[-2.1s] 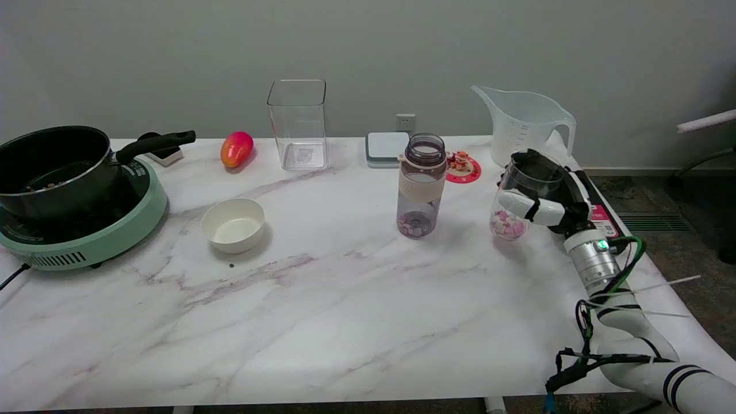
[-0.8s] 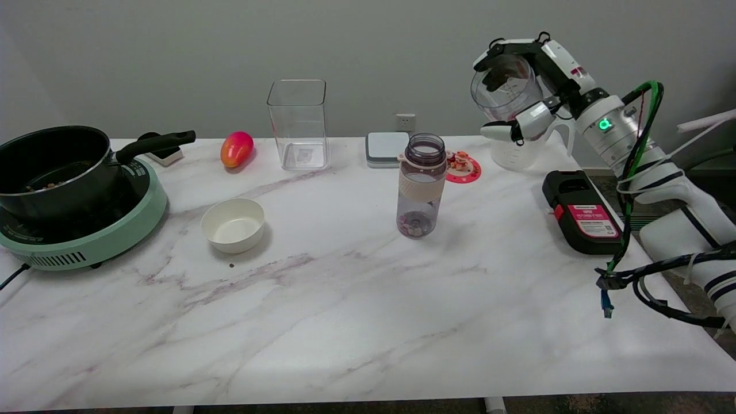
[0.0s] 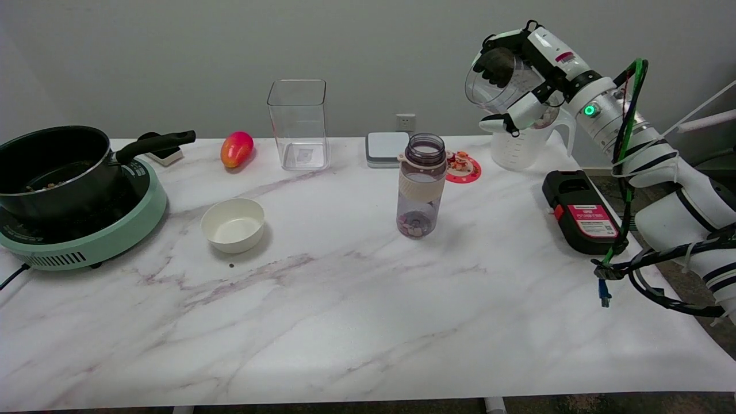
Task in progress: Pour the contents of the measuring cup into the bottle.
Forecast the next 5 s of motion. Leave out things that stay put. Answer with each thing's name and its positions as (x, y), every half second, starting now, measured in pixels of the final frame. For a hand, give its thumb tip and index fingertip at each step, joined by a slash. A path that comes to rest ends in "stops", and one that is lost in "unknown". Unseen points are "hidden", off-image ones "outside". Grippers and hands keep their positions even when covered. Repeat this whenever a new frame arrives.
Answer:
clear plastic measuring cup: (507, 90) (505, 87) (492, 89) (480, 90) (474, 90) (471, 91) (466, 100) stops
pink beads: (534, 115) (534, 113) (524, 111) (514, 109) (509, 109) (507, 111) (501, 116) (496, 117) (493, 115) (491, 114) (487, 114)
five-fingered robot hand: (480, 123)/(475, 68) (477, 123)/(473, 68) (465, 128)/(457, 70) (454, 135)/(445, 72) (449, 141)/(437, 72) (445, 146)/(434, 75) (442, 156)/(429, 86) (443, 158)/(426, 92) (445, 154)/(426, 92) (448, 152)/(428, 93) (450, 151)/(429, 94)

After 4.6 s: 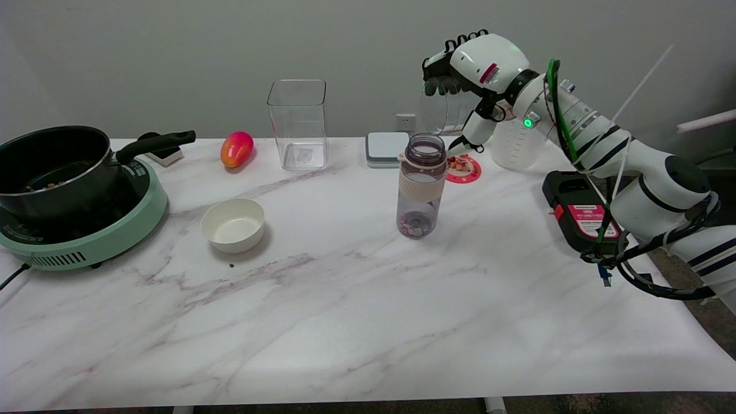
pink beads: (491, 114) (486, 114) (481, 114) (476, 114) (474, 114) (472, 115) (469, 115) (449, 131) (429, 172) (419, 212) (417, 216)

